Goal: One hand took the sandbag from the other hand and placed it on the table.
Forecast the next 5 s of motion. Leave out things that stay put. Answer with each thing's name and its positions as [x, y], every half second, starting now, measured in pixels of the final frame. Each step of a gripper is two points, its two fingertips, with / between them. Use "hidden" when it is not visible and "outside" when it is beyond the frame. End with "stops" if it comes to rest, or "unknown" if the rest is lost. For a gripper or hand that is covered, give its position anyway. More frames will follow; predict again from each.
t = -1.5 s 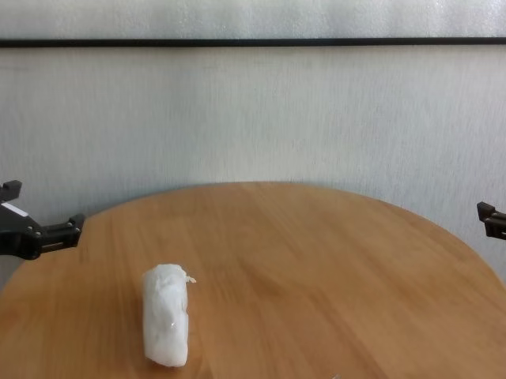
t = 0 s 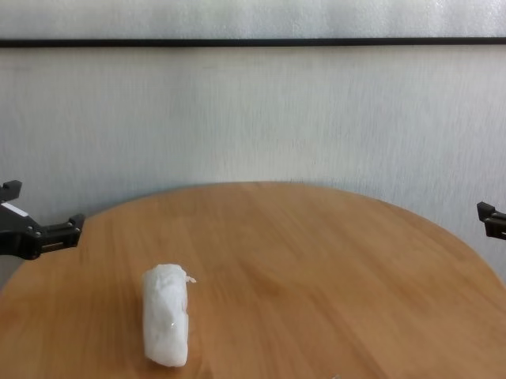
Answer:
robot's left gripper: [22, 173]/[81, 205] [24, 179]/[81, 211] [44, 214]/[102, 231] [88, 245]/[149, 253] [131, 262]/[194, 277] [135, 275]/[199, 290] [142, 284]/[207, 296] [140, 296]/[205, 307] [137, 303]/[200, 315] [135, 298]/[198, 311] [138, 298]/[195, 311]

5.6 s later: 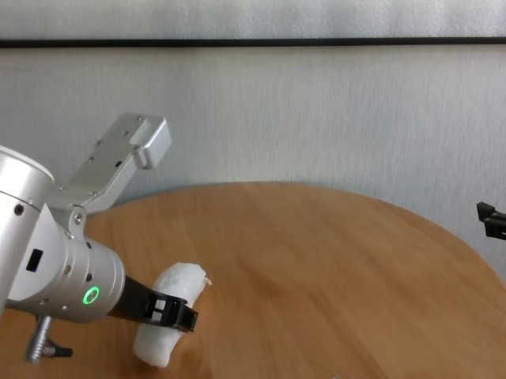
white sandbag: [170, 313] [171, 313] [172, 313] [178, 304] [218, 251] [287, 169] [294, 167] stops
robot's left gripper: [147, 301]/[187, 310] [150, 302]/[183, 309] [152, 302]/[181, 309] [159, 297]/[185, 302] [203, 235]/[228, 240] [261, 166]/[286, 171] [272, 162]/[297, 167] [271, 165]/[296, 170] stops
robot's right gripper: [474, 208]/outside [474, 208]/outside [474, 208]/outside [474, 208]/outside [474, 208]/outside [474, 208]/outside [470, 206]/outside [430, 163]/[488, 141] [389, 120]/[439, 123] [371, 113]/[406, 146] [342, 117]/[371, 160]

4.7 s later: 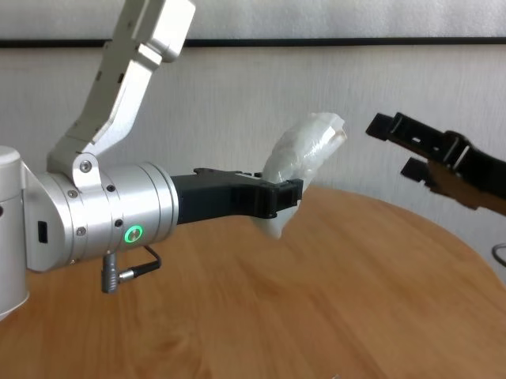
robot's right gripper: [361, 115]/[393, 153] [328, 117]/[357, 160] [299, 120]/[328, 162] [284, 121]/[314, 162] [275, 119]/[304, 161] [275, 121]/[302, 159] [279, 127]/[299, 155] [282, 130]/[298, 152] [283, 129]/[299, 151] [284, 127]/[300, 149] [289, 126]/[305, 148]

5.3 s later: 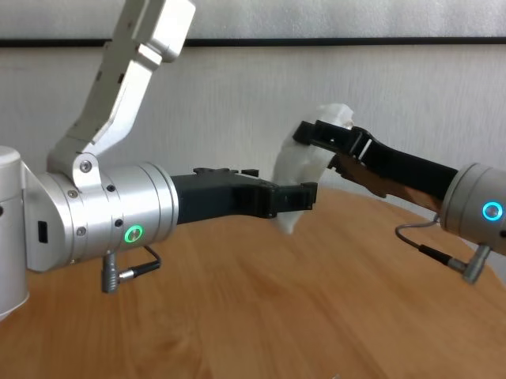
white sandbag: [307, 164] [362, 141] [422, 147] [459, 172] [460, 194] [445, 215] [434, 236] [422, 249] [404, 250] [404, 254] [402, 254]
robot's left gripper: [242, 160]/[294, 171] [187, 146]/[248, 155] [160, 129]/[225, 135] [166, 120]/[232, 127] [169, 120]/[236, 128] [168, 120]/[235, 128] [168, 120]/[234, 128] [168, 121]/[234, 128] [168, 121]/[234, 128] [168, 121]/[234, 128] [162, 124]/[229, 130]
robot's right gripper: [302, 124]/[319, 145] [354, 110]/[372, 128] [406, 113]/[427, 128] [434, 143]/[459, 154] [429, 167]/[455, 173] [415, 191]/[441, 193] [405, 215]/[430, 216] [401, 228]/[427, 228] [396, 226]/[432, 226] [393, 225]/[437, 225] [373, 203]/[418, 201]

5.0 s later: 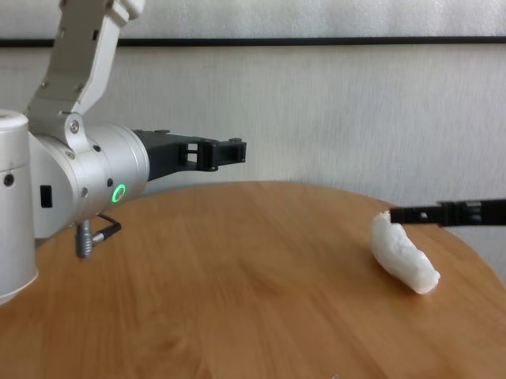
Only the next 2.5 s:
robot's left gripper: [162, 124]/[229, 130] [149, 130]/[216, 134] [152, 131]/[219, 136] stops
robot's right gripper: [373, 203]/[418, 201] [307, 159]/[352, 156] [253, 147]/[300, 145] [246, 153]/[293, 151] stops

